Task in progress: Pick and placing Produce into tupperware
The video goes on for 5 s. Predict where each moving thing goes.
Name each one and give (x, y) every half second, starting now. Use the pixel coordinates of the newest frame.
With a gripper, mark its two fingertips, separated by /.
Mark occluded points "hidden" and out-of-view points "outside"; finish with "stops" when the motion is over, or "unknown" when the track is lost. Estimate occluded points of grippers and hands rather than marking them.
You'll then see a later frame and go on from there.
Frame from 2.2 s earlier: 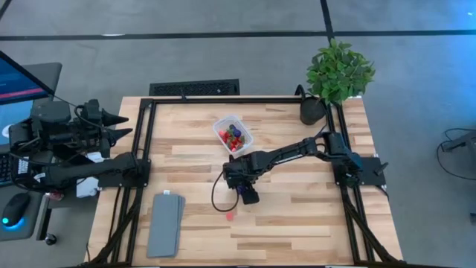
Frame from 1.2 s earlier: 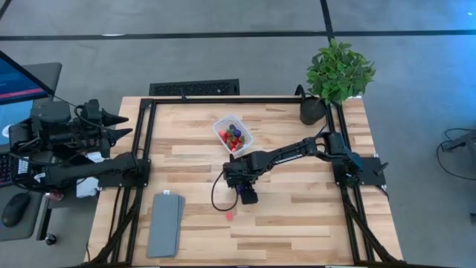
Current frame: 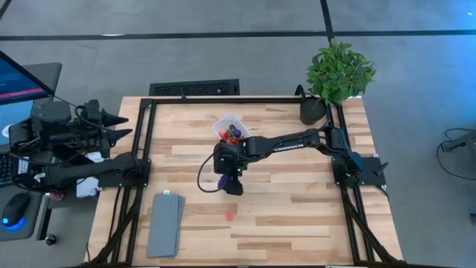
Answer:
purple grape bunch: (225, 182) (219, 176) (213, 171) (209, 163) (210, 141) (216, 121) (222, 118) (229, 123) (232, 125) (231, 124) (229, 130)
robot's right gripper: (225, 191)/(224, 178) (217, 185)/(215, 172) (212, 180)/(210, 168) (207, 173)/(204, 160) (208, 150)/(207, 137) (214, 129)/(215, 115) (219, 125)/(221, 111) (226, 132)/(229, 119) (228, 131)/(233, 119) (227, 131)/(233, 120) (226, 137)/(233, 126)

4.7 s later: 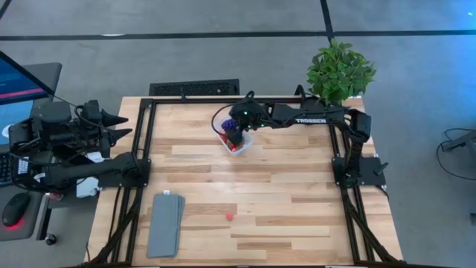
purple grape bunch: (230, 125) (229, 133) (230, 133) (232, 131) (233, 131) (233, 132) (234, 134) stops
robot's left gripper: (130, 120)/(133, 129) (130, 120)/(133, 129) (130, 120)/(133, 129) (130, 120)/(133, 129) (130, 120)/(133, 129) (130, 120)/(133, 129) (130, 120)/(133, 129) (129, 121)/(133, 130) (129, 121)/(133, 130) (134, 124)/(136, 133) (178, 145)/(178, 152)
robot's right gripper: (226, 132)/(232, 121) (225, 139)/(232, 128) (226, 138)/(232, 127) (230, 134)/(237, 124) (231, 134)/(238, 124) (230, 136)/(238, 126) (229, 137)/(238, 126) (232, 140)/(239, 129) (237, 151)/(243, 137) (243, 141)/(250, 127) (264, 150)/(271, 133)

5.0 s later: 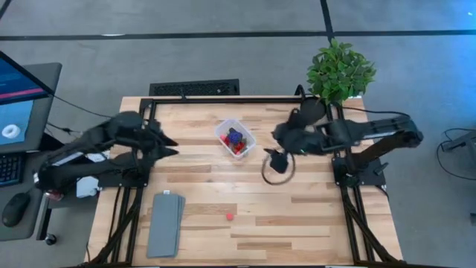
robot's left gripper: (178, 145)/(178, 152) (196, 158)/(195, 166) (209, 167)/(208, 175) (213, 175)/(212, 183) (217, 192)/(216, 199) (215, 195)/(215, 203) (214, 193)/(214, 200) (216, 195)/(216, 204) (227, 205)/(227, 214) stops
robot's right gripper: (264, 150)/(271, 133) (285, 170)/(296, 154) (287, 176)/(299, 161) (278, 206)/(282, 186) (270, 209)/(268, 190) (284, 177)/(281, 164) (290, 156)/(293, 146) (291, 165)/(289, 150) (293, 155)/(290, 141) stops

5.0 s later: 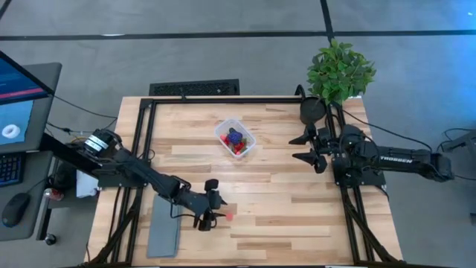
small red berry: (229, 217) (229, 217) (230, 218) (232, 221) (233, 220) (234, 215) (234, 205) (236, 184) (237, 161) (236, 143) (237, 139)
robot's left gripper: (227, 205)/(225, 215) (229, 208)/(228, 218) (232, 213)/(230, 222) (236, 217)/(234, 226) (235, 217)/(234, 224) (235, 218)/(234, 224) (236, 207)/(235, 213) (238, 181)/(238, 187) (239, 153)/(239, 159) (237, 139)/(238, 144) (238, 136)/(240, 141)

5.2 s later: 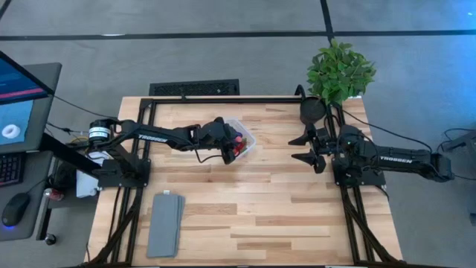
small red berry: (239, 139) (238, 137) (238, 140) (239, 145) (240, 150) stops
robot's left gripper: (240, 137)/(241, 142) (239, 135)/(241, 140) (238, 134)/(241, 141) (239, 137)/(242, 144) (237, 138)/(239, 145) (213, 138)/(215, 144) (199, 145)/(200, 150) (196, 148)/(197, 155) (178, 137)/(178, 146) (175, 139)/(176, 149) (176, 147)/(176, 156)
robot's right gripper: (292, 155)/(288, 143) (291, 156)/(288, 143) (291, 156)/(288, 143) (292, 156)/(288, 143) (292, 158)/(288, 146) (292, 157)/(288, 144) (291, 156)/(288, 143) (292, 156)/(289, 142) (297, 147)/(296, 133) (306, 150)/(304, 135) (304, 165)/(300, 150)

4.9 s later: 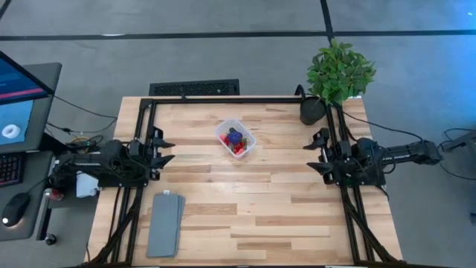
robot's left gripper: (176, 145)/(175, 155) (176, 147)/(176, 157) (181, 154)/(180, 163) (184, 168)/(181, 177) (184, 167)/(182, 176) (185, 166)/(182, 175) stops
robot's right gripper: (307, 163)/(303, 147) (313, 161)/(311, 144) (305, 171)/(301, 155) (301, 172)/(297, 157) (302, 169)/(299, 154) stops

